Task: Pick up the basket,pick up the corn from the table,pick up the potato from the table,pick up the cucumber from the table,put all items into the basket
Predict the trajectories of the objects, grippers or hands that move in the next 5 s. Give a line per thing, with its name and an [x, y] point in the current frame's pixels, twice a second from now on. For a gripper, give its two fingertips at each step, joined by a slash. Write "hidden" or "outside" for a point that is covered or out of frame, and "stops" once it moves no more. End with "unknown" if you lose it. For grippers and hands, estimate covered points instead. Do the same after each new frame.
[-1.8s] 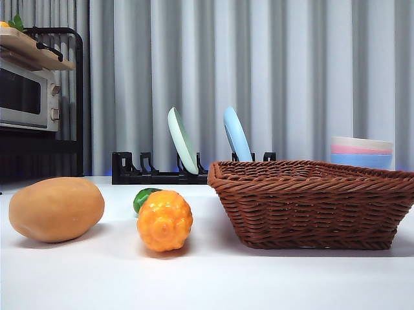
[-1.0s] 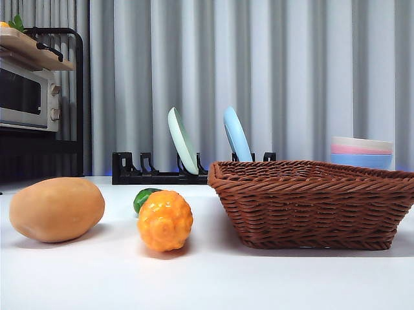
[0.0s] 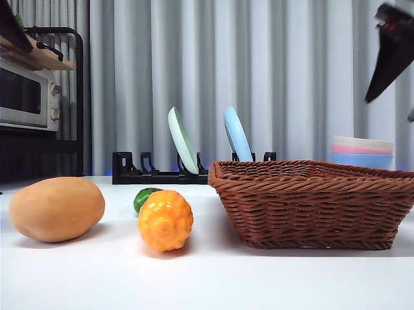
brown wicker basket: [315, 204] [315, 204] [330, 191] [337, 114] [338, 84] [331, 83] [270, 108] [252, 114] [252, 111] [257, 113] [259, 114]
green cucumber: [155, 201] [155, 201] [155, 201] [155, 201] [150, 201] [126, 82] [177, 30] hidden hidden hidden hidden
left gripper: [0, 61]/[31, 50] [0, 62]/[33, 51] [0, 77]/[52, 67] [95, 139]/[137, 128] [126, 197]/[157, 189] [103, 85]/[129, 84] [154, 34]/[181, 36] [192, 75]/[233, 62] outside [36, 136]/[96, 127] [32, 196]/[99, 203]
right gripper: [367, 102]/[409, 120] [330, 158]/[374, 172] [344, 161]/[362, 166] [358, 90]/[371, 95] [366, 60]/[378, 65] [359, 63]/[371, 67] [308, 86]/[320, 89] [294, 90]/[305, 93] [293, 90]/[304, 93] [296, 91]/[307, 95] [298, 92]/[309, 95]

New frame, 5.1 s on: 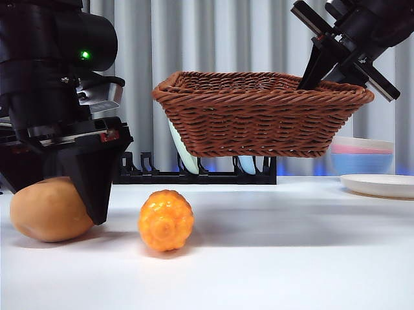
brown wicker basket: [260, 114] [259, 113] [256, 112] [243, 114] [242, 117] [254, 104] [284, 98] [298, 99] [299, 101] [299, 102] [295, 107]
tan potato: [57, 210] [0, 128] hidden [197, 80] [202, 89] [213, 81] [245, 79] [262, 82] [263, 83] [259, 82] [251, 86]
orange-yellow corn cob: [166, 221] [166, 221] [166, 221] [166, 221] [166, 221] [166, 221] [166, 221] [164, 221] [159, 220] [79, 220] hidden
green cucumber: hidden hidden hidden hidden hidden [239, 102] [270, 97] [285, 99] [285, 101] hidden hidden
left gripper: [31, 212]/[100, 223] [0, 123]/[0, 132] outside [179, 83]/[225, 89] [167, 55]/[219, 40] outside [94, 95]/[166, 70] [136, 182]/[203, 177] [138, 212]/[193, 216] [55, 210]/[108, 226] outside
right gripper: [298, 92]/[309, 96] [297, 92]/[308, 95] [292, 92]/[303, 95] [280, 92]/[291, 96] [279, 93]/[291, 97] [288, 93]/[299, 96] [317, 89]/[327, 92] [332, 91]/[341, 94] [333, 92]/[342, 96] [332, 90]/[341, 93] [328, 90]/[338, 94]

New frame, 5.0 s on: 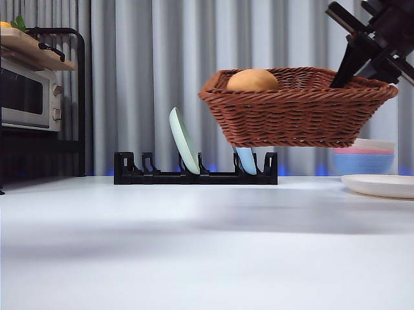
brown wicker basket: [296, 107] [257, 107] [233, 114] [235, 115] [229, 180] [232, 195] [234, 205] stops
tan potato: [253, 87] [211, 83] [182, 88] [179, 87] [182, 158] [187, 170] [190, 178] stops
orange-yellow corn cob: hidden hidden [227, 53] [233, 76] [256, 156] [256, 177] [256, 191] stops
left gripper: outside outside [211, 54]/[248, 52] [189, 56]/[248, 43] outside outside outside outside outside outside outside
right gripper: [329, 90]/[339, 94] [293, 88]/[304, 92] [267, 89]/[280, 93] [271, 88]/[283, 92] [272, 147]/[285, 151] [267, 163]/[302, 170] [274, 135]/[317, 148] [296, 43]/[331, 65] [304, 0]/[338, 21] [378, 27]/[381, 32] [388, 42]/[391, 48]

